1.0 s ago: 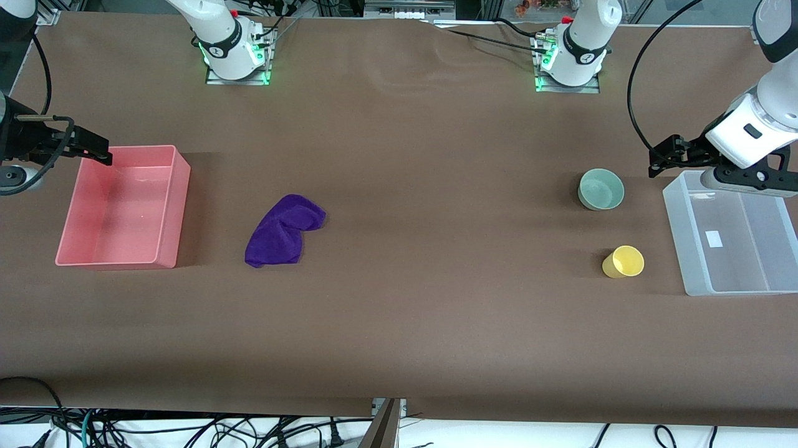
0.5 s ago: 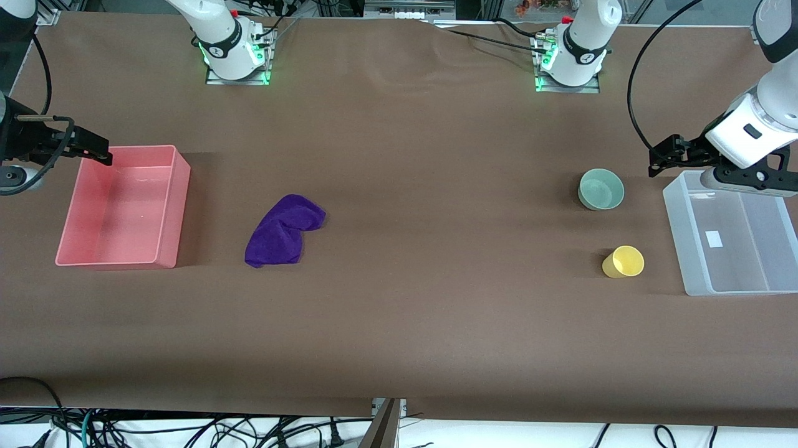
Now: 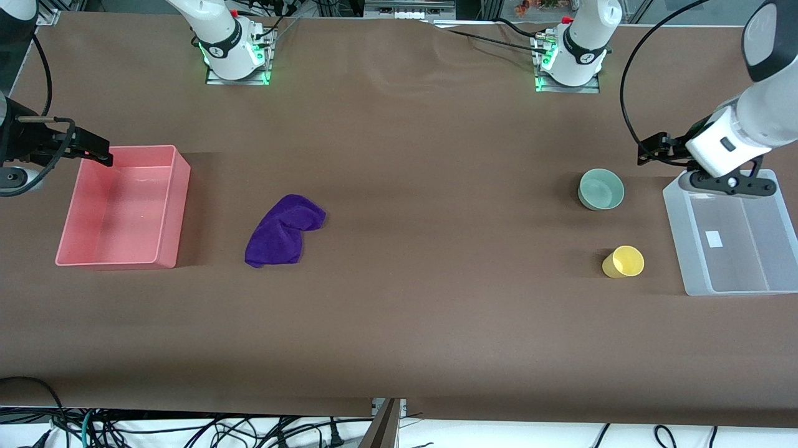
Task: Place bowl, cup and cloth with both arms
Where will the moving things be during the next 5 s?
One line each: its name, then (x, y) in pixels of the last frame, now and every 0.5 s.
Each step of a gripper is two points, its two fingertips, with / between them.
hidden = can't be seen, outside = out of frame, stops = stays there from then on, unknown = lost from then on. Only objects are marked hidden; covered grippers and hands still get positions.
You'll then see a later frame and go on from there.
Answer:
purple cloth: (283, 231) (283, 231) (283, 231) (283, 231) (283, 231) (283, 230) (237, 226) (154, 211) (122, 208) (140, 219) (141, 219)
green bowl: (601, 189) (601, 189) (601, 189) (601, 189) (601, 189) (605, 194) (658, 191) (714, 202) (718, 217) stops
robot's left gripper: (641, 160)/(686, 166) (624, 174)/(662, 183) (605, 186)/(637, 202) (600, 191)/(629, 206) (606, 198)/(621, 206) (621, 205)/(622, 205) (677, 204)/(678, 205) (744, 214)/(745, 215) (735, 230)/(736, 231) (737, 228)/(757, 243) (720, 231)/(754, 256)
robot's right gripper: (56, 163)/(109, 161) (90, 191)/(139, 188) (188, 222)/(229, 221) (243, 240)/(277, 241) (260, 235)/(289, 236) (273, 234)/(278, 234) (231, 222)/(234, 222) (116, 206)/(119, 205) (102, 206)/(104, 205) (85, 216)/(110, 206) (106, 201)/(151, 191)

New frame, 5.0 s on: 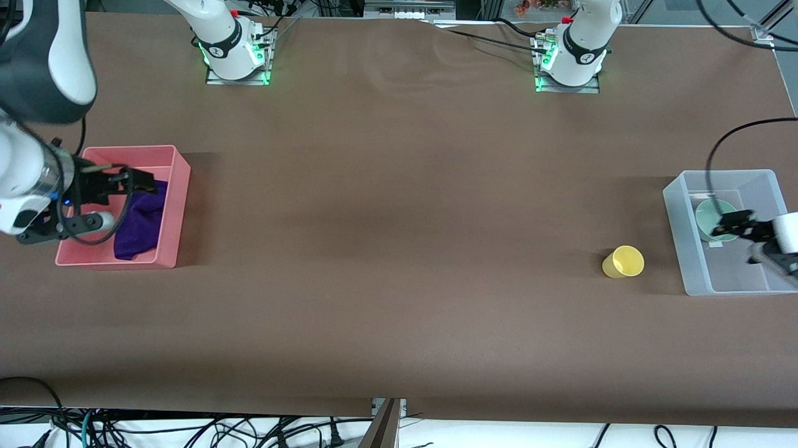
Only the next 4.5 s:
yellow cup: (623, 261) (624, 261) (628, 260) (657, 244) (721, 205) (721, 202) (716, 209) (718, 215) stops
robot's left gripper: (712, 233)/(746, 257) (641, 261)/(669, 278) (631, 267)/(635, 270) (666, 251)/(667, 252) (739, 208)/(741, 209) (738, 205)/(739, 206) (734, 203)/(758, 218) (725, 191)/(766, 211) (684, 179)/(733, 192) (692, 155)/(744, 162)
robot's right gripper: (109, 199)/(154, 189) (73, 174)/(124, 167) (51, 162)/(105, 157) (57, 161)/(110, 158) stops

